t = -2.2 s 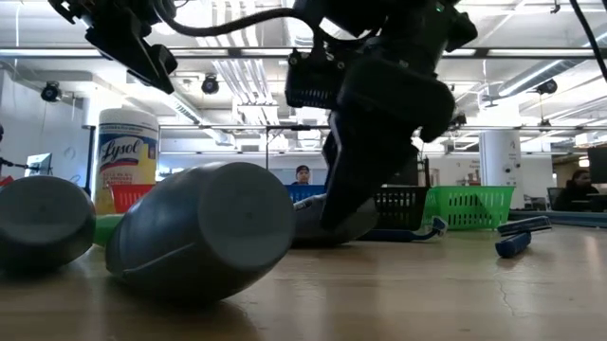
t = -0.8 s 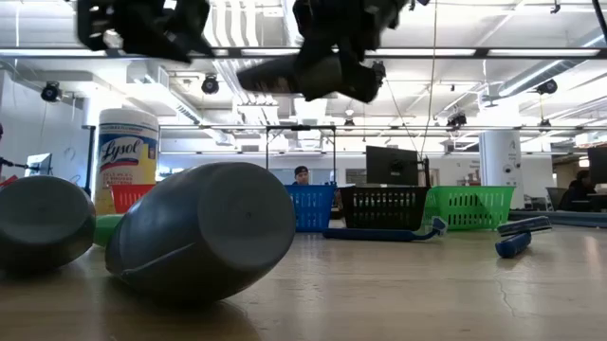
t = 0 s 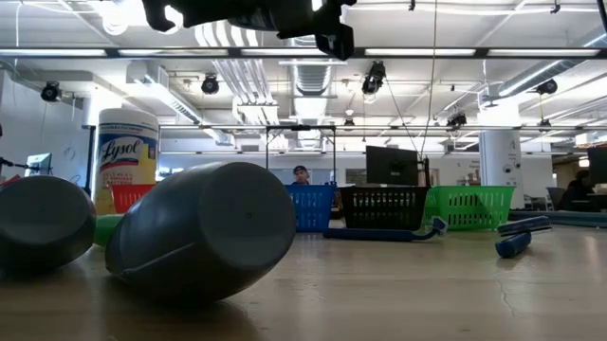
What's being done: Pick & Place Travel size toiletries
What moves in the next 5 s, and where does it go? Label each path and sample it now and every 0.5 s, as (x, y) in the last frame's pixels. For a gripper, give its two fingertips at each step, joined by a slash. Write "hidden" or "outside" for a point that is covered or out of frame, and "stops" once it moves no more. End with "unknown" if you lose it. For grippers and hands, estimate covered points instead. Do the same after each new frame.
gray toiletry bottle: (263, 13) (265, 8) (266, 3) (266, 1) (264, 5) (262, 13) (259, 21) (261, 49) (266, 90) (270, 132) (279, 160)
robot's left gripper: outside/(253, 6) outside outside outside outside (276, 2)/(268, 7) (275, 16)/(269, 22) (271, 38)/(268, 43) (281, 72)/(277, 78) (276, 131)/(274, 139) (276, 154)/(272, 162)
robot's right gripper: outside/(279, 30) outside/(276, 15) outside/(280, 15) outside/(279, 8) outside/(282, 9) outside/(284, 25) outside/(283, 25) outside/(302, 40) (286, 40)/(305, 70) (311, 70)/(330, 86) (331, 44)/(354, 65)

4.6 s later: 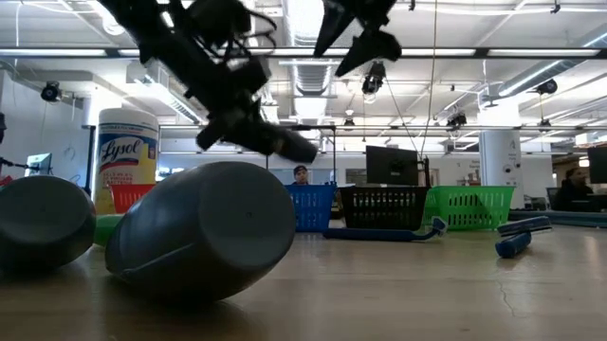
gray toiletry bottle: (271, 140) (281, 165) (291, 189) (299, 208) stops
gray toiletry bottle: (38, 224) (38, 224) (38, 224) (38, 224) (38, 224) (38, 224) (39, 224) (42, 221) (110, 175) (225, 124) (261, 156)
robot's left gripper: (272, 145)/(269, 152) (279, 148)/(275, 156) (274, 138)/(269, 146) (198, 103)/(182, 98) (121, 93)/(84, 81) (42, 77)/outside (86, 162)/outside (100, 261)/outside (120, 179)/(42, 181) (254, 135)/(268, 117) (270, 177)/(290, 159)
robot's right gripper: (317, 58)/(336, 75) (332, 47)/(355, 67) (334, 47)/(359, 70) (323, 59)/(349, 89) (338, 30)/(395, 89) (323, 14)/(412, 108) outside/(433, 86) outside/(441, 78) outside/(447, 56) outside/(436, 7) outside

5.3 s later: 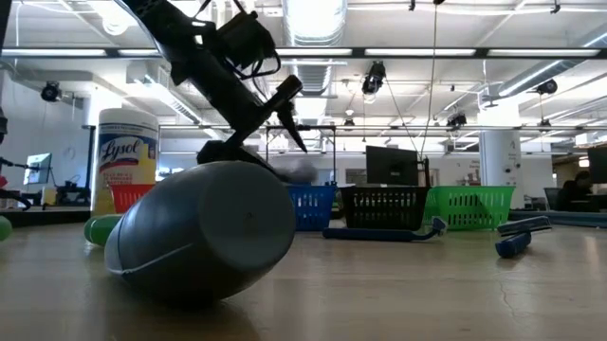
gray toiletry bottle: (283, 174) (294, 185) (297, 188) (298, 188) (299, 188) (304, 188) (310, 188) (315, 188) stops
gray toiletry bottle: (200, 232) (200, 232) (196, 232) (190, 233) (184, 233) (217, 219) (250, 205) (283, 191) stops
robot's left gripper: (279, 173)/(304, 150) (287, 133)/(303, 99) (204, 124)/(113, 116) (233, 175)/(92, 171) (240, 264)/(90, 284) (257, 135)/(258, 117) (260, 156)/(284, 142) (267, 180)/(299, 161) (271, 135)/(293, 113) (83, 125)/outside (152, 140)/(55, 155)
robot's right gripper: outside/(434, 3) outside/(447, 8) outside/(462, 7) outside/(468, 0) outside outside outside outside outside outside outside

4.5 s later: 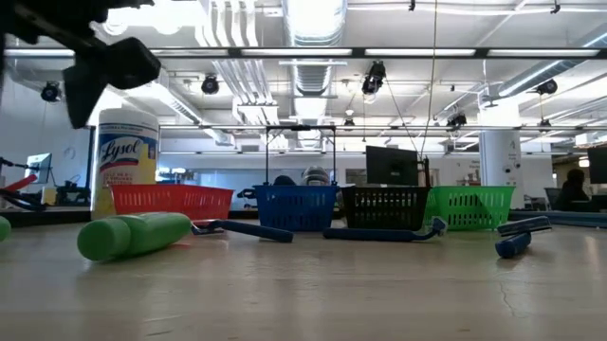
green toiletry bottle: (135, 236) (135, 236) (135, 236) (145, 234) (147, 228) (147, 234) (154, 224) (189, 165) (250, 74) (285, 9) (283, 1)
robot's left gripper: (83, 125)/outside (152, 140)/(55, 155) (157, 210)/(62, 236) (199, 185)/(122, 209) (207, 217)/(141, 229) (186, 234)/(114, 241) (167, 238)/(123, 241) (196, 165)/(164, 162) (272, 55)/(255, 53) (291, 35)/(280, 39) (296, 11)/(285, 16)
robot's right gripper: outside outside outside outside outside outside outside outside outside/(415, 1) outside/(344, 8) outside/(343, 7)

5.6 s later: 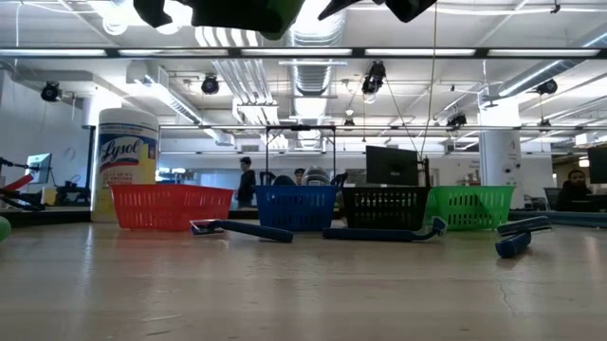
green toiletry bottle: (283, 3) (284, 6) (308, 22) (383, 82) (379, 170) (379, 188) hidden hidden hidden hidden hidden
green toiletry bottle: (0, 228) (0, 228) (0, 228) (0, 228) (0, 228) (0, 228) (0, 228) (0, 228) hidden hidden (118, 54)
robot's left gripper: (293, 17)/(282, 24) (294, 17)/(281, 24) (279, 42)/(271, 48) (217, 90)/(213, 93) (148, 122)/(132, 122) (87, 133)/(56, 124) outside (4, 203)/outside outside outside (110, 109)/(63, 111)
robot's right gripper: outside/(318, 14) outside/(312, 6) (306, 3)/(319, 15) (383, 94)/(397, 98) (373, 173)/(387, 175) (365, 169)/(390, 173) (350, 130)/(389, 144) (367, 112)/(418, 135) (376, 104)/(430, 132) (339, 48)/(402, 106) outside/(332, 45)

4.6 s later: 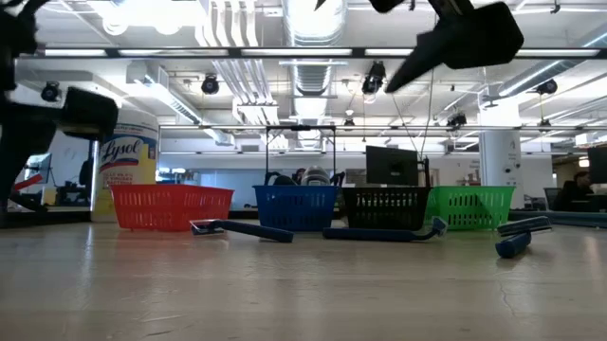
green toiletry bottle: hidden (118, 54) (167, 41) (217, 28) (251, 20) (261, 19) (263, 28) (334, 70) hidden hidden hidden
robot's left gripper: outside (133, 78)/(91, 78) (230, 54)/(207, 60) (253, 32)/(230, 38) (264, 34)/(243, 39) (270, 33)/(250, 38) (267, 46)/(243, 53) (226, 85)/(209, 90) (175, 126)/(158, 127) (155, 128)/(130, 123) (174, 117)/(142, 107)
robot's right gripper: (322, 20)/(387, 91) outside/(319, 38) outside/(290, 25) outside/(286, 34) outside/(283, 38) outside/(286, 50) (257, 9)/(274, 34) (316, 58)/(333, 74) (387, 144)/(398, 148) (377, 170)/(397, 176) (366, 124)/(408, 144)

